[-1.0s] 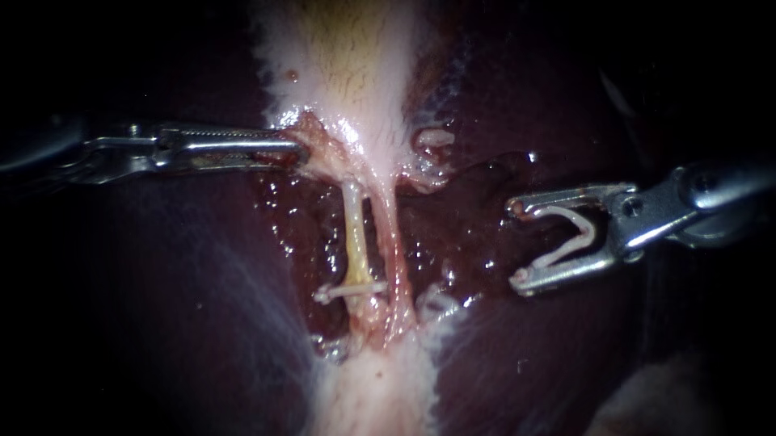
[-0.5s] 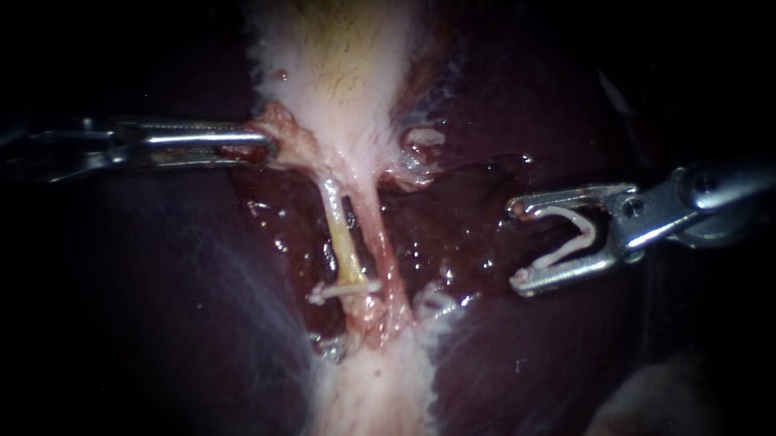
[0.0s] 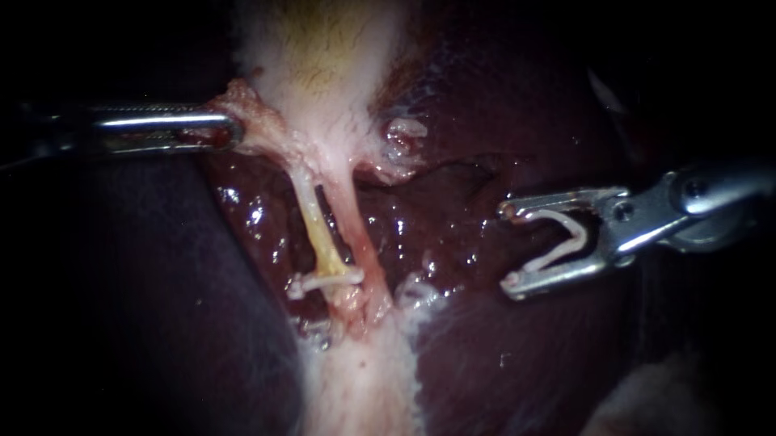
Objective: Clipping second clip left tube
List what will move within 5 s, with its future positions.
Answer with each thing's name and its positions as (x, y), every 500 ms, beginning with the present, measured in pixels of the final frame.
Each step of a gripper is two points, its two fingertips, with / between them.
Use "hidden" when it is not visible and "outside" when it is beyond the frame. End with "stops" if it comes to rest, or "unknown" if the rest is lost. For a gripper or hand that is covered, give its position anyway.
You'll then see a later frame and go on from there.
white surgical clip: (547, 248) (461, 284) (407, 295) (380, 289) (369, 275) (347, 267) (331, 285) (323, 316) (316, 338) (316, 321) (315, 310)
yellowish tube with attached tissue: (310, 211) (315, 216) (316, 218) (316, 218) (316, 218) (315, 218) (314, 223) (313, 233) (312, 239) (316, 237) (318, 235)
left gripper: (241, 125)/(240, 139) (251, 136)/(248, 150) (254, 140)/(251, 153) stops
right gripper: (500, 210)/(503, 289) (419, 248)/(417, 324) (368, 260)/(364, 334) (346, 255)/(338, 328) (342, 242)/(333, 309) (327, 235)/(314, 301) (306, 254)/(297, 321) (287, 286)/(287, 354) (272, 311)/(278, 376) (272, 311)/(276, 346) (273, 311)/(275, 328)

